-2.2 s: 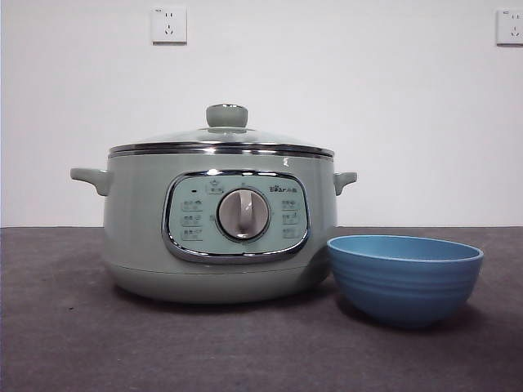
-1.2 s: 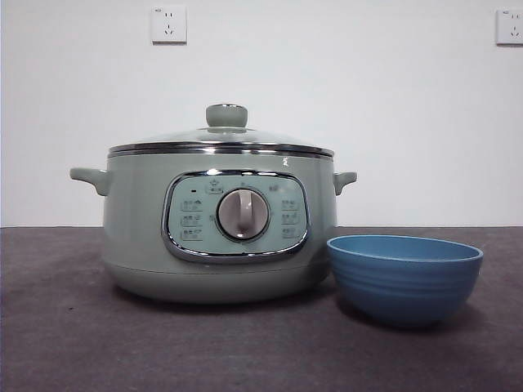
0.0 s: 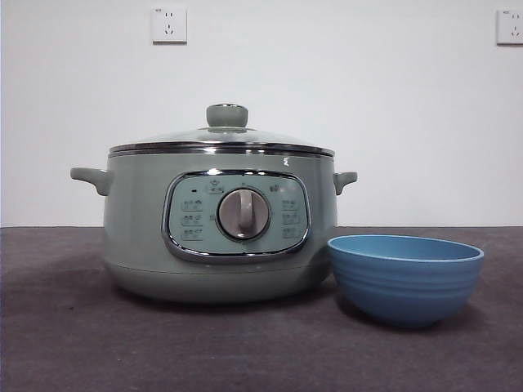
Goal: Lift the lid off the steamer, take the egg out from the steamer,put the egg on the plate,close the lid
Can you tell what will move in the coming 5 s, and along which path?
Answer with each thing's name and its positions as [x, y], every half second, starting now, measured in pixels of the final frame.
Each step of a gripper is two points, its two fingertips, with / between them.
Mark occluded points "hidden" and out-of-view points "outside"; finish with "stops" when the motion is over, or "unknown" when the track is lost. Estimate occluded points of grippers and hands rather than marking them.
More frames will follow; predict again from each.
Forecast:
glass steamer lid with green knob: [222, 136] [222, 136] [222, 136] [222, 136] [222, 136] [222, 136] [222, 134] [210, 102] [119, 0] hidden hidden
left gripper: outside outside outside [147, 5]/[196, 0] [177, 59]/[221, 54] [213, 123]/[252, 119] [220, 123]/[246, 121] [211, 87]/[236, 83] outside outside outside
right gripper: outside outside outside [380, 0]/[430, 5] [380, 0]/[430, 5] [380, 0]/[430, 5] [380, 0]/[430, 5] [378, 0]/[428, 7] [339, 0]/[395, 36] [227, 69]/[293, 106] [188, 173]/[258, 188]

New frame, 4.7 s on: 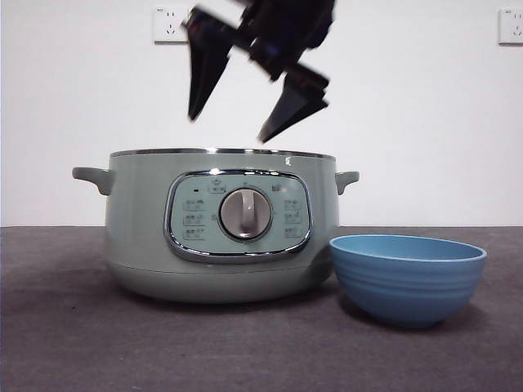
glass steamer lid with green knob: hidden hidden hidden hidden hidden hidden hidden [119, 4] [168, 60] [210, 118] [217, 130]
brown egg: hidden hidden hidden hidden [435, 69] [405, 203] hidden hidden hidden hidden hidden
left gripper: outside outside outside outside outside outside outside outside [190, 78]/[226, 71] [199, 100]/[233, 94] [206, 115]/[240, 110]
right gripper: [192, 120]/[261, 141] [187, 204]/[256, 217] [201, 219]/[241, 227] outside [403, 77]/[457, 76] [372, 216]/[413, 215] [361, 287]/[397, 286] [350, 209]/[398, 218] outside outside outside

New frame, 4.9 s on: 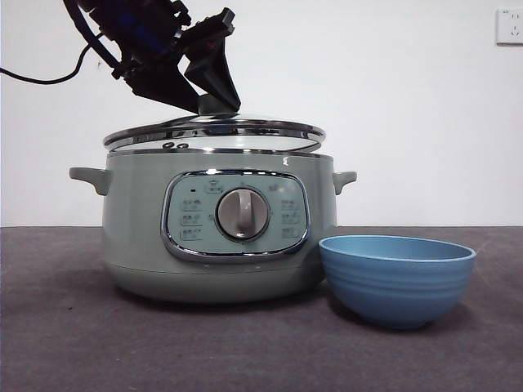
left gripper: [204, 114]/[238, 109] [213, 117]/[247, 112] [214, 121]/[248, 117] [215, 123]/[248, 120] [215, 124]/[248, 121] [201, 107]/[245, 99] outside outside outside outside outside

